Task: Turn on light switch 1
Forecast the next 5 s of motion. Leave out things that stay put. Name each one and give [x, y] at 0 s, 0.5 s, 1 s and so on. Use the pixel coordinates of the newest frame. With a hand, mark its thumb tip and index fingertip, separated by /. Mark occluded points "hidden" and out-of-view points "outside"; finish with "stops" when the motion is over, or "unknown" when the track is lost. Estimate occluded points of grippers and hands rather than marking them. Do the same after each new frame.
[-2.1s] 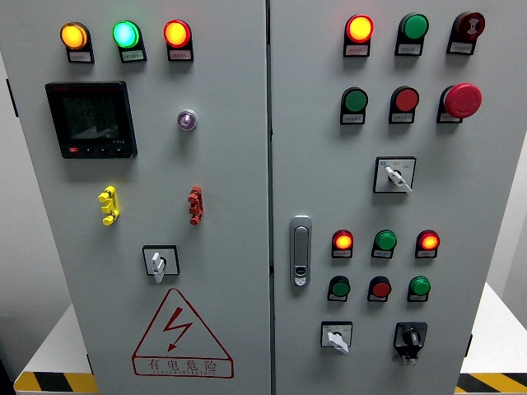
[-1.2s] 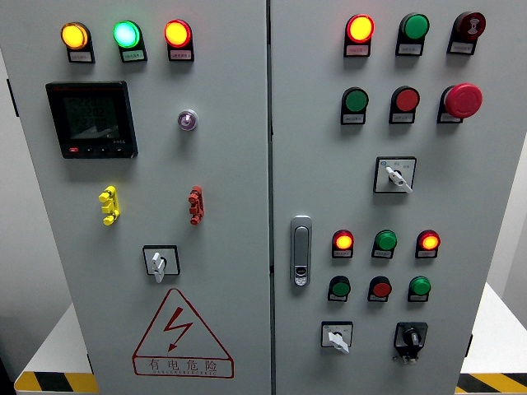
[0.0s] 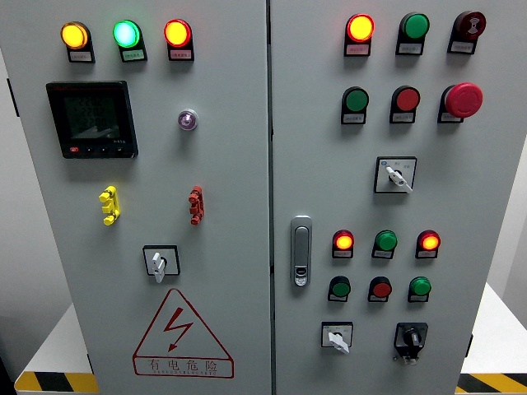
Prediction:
gray five-fingered robot hand: outside outside outside outside [110, 356]/[134, 349] [130, 320]/[139, 316] [151, 294]/[151, 294] [154, 280]/[152, 284] [155, 272]/[151, 278] [162, 266]/[154, 274] [165, 264]/[155, 273]

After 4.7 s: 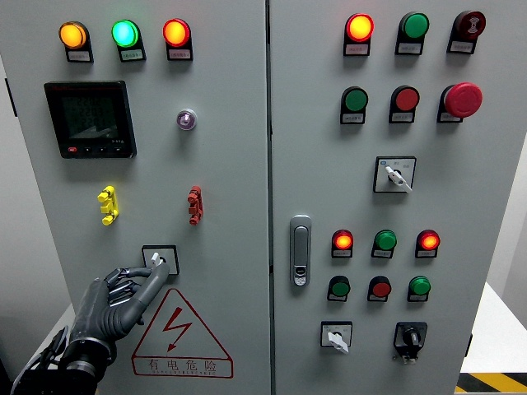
gray five-fingered robot hand: [165, 265]/[155, 273] [166, 263]/[155, 272] [171, 262]/[156, 272] [170, 261]/[156, 272] [169, 260]/[155, 272] [164, 258]/[153, 272] stops

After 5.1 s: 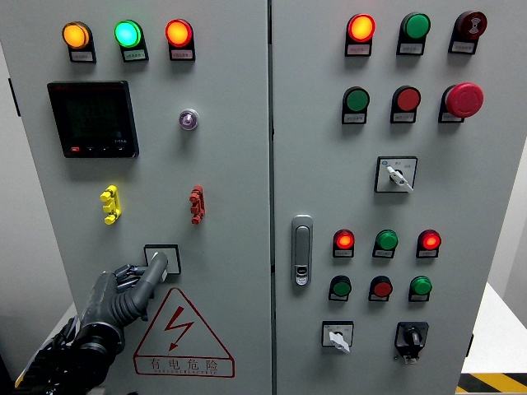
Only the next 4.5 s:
gray five-fingered robot hand: [162, 255]/[153, 271] [157, 256]/[151, 270] [156, 256]/[150, 270] [163, 257]/[151, 272] [167, 262]/[153, 277] [159, 282]/[149, 295] [138, 320]/[136, 333] outside outside outside

